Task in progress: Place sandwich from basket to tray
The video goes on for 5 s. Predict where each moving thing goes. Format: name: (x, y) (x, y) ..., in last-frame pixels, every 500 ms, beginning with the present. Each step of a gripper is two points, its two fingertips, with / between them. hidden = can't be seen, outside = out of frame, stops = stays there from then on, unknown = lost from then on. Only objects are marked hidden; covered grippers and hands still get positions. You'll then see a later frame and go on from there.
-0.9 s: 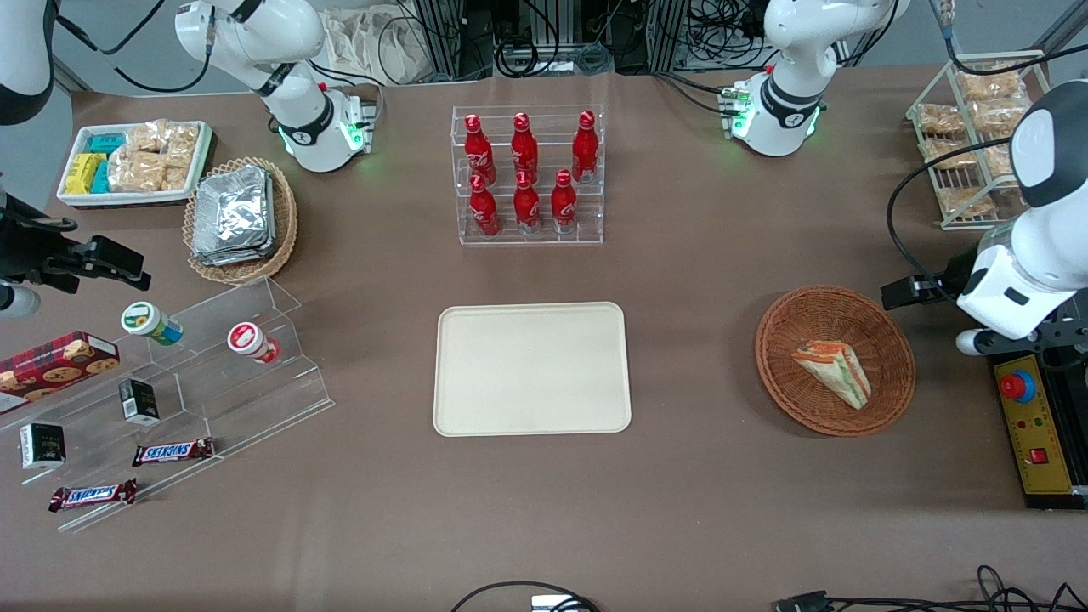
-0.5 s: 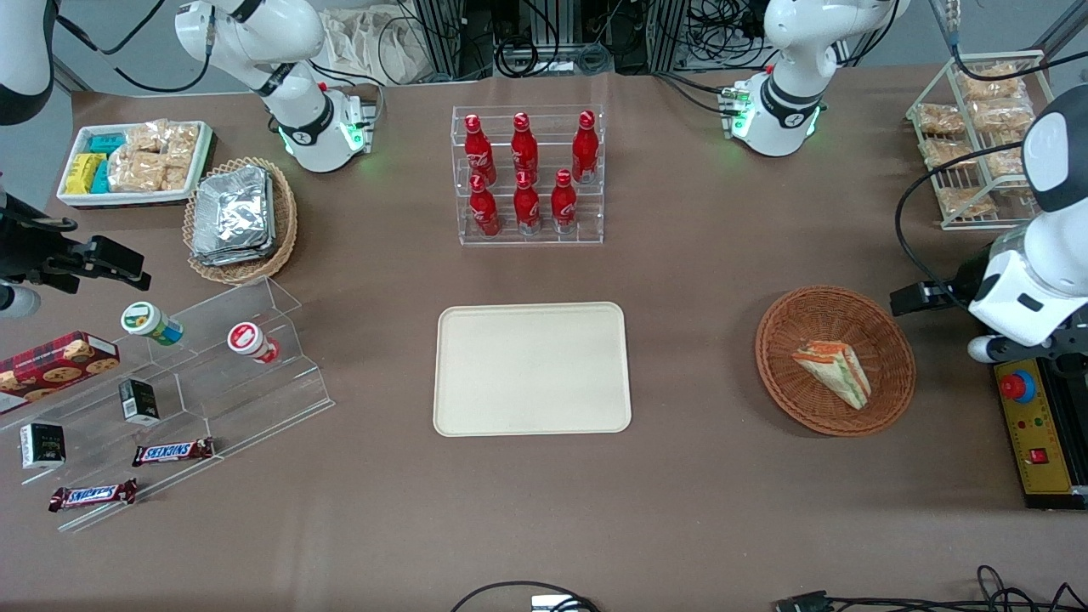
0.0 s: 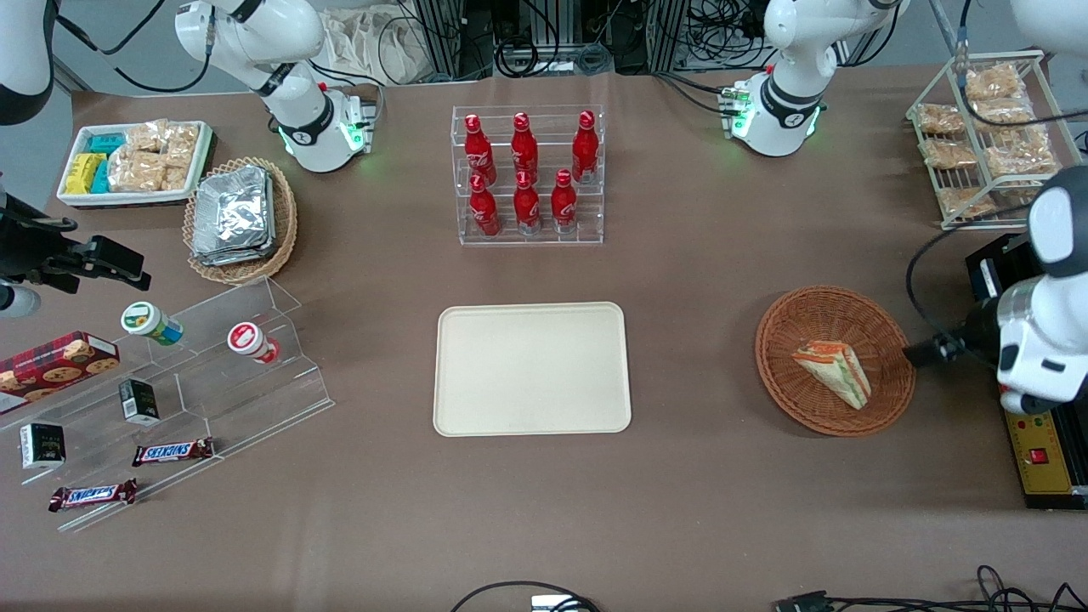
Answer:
gripper: (909, 352)/(960, 327) (878, 395)/(906, 355) (846, 393)/(871, 356) (832, 384)/(858, 348) (826, 373)/(843, 350) (843, 367)/(852, 357) (777, 370)/(787, 365) (635, 352)/(645, 350) (594, 348)/(603, 348) (593, 354)/(614, 353) (587, 360)/(635, 357)

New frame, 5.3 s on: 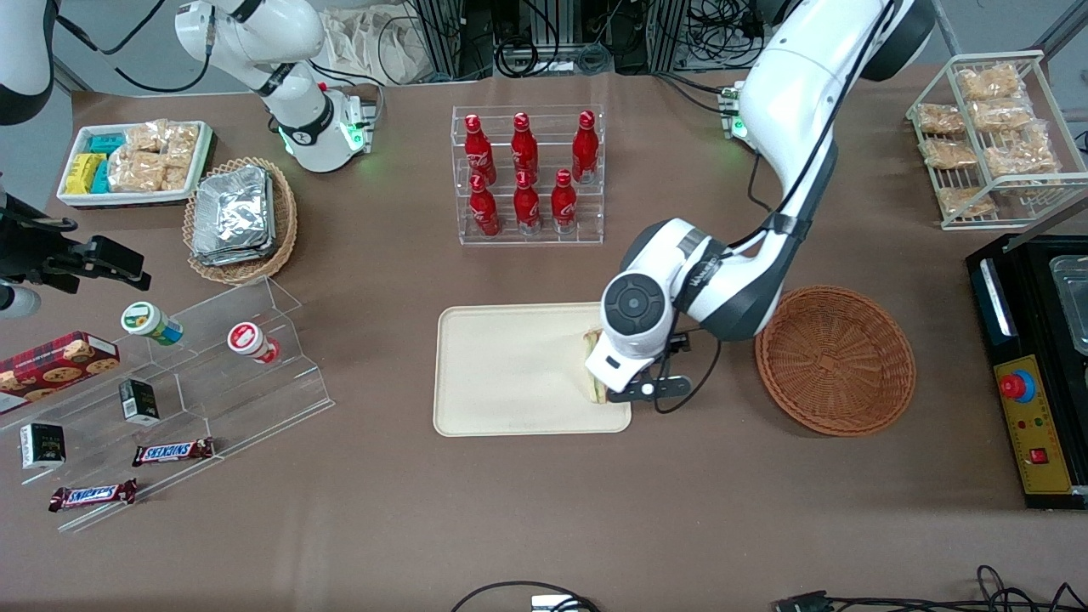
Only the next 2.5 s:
gripper: (621, 357)/(670, 351) (665, 353)/(717, 346) (735, 363)/(790, 352) (780, 362)/(834, 353) (830, 335)/(885, 323) (884, 317)/(943, 304)

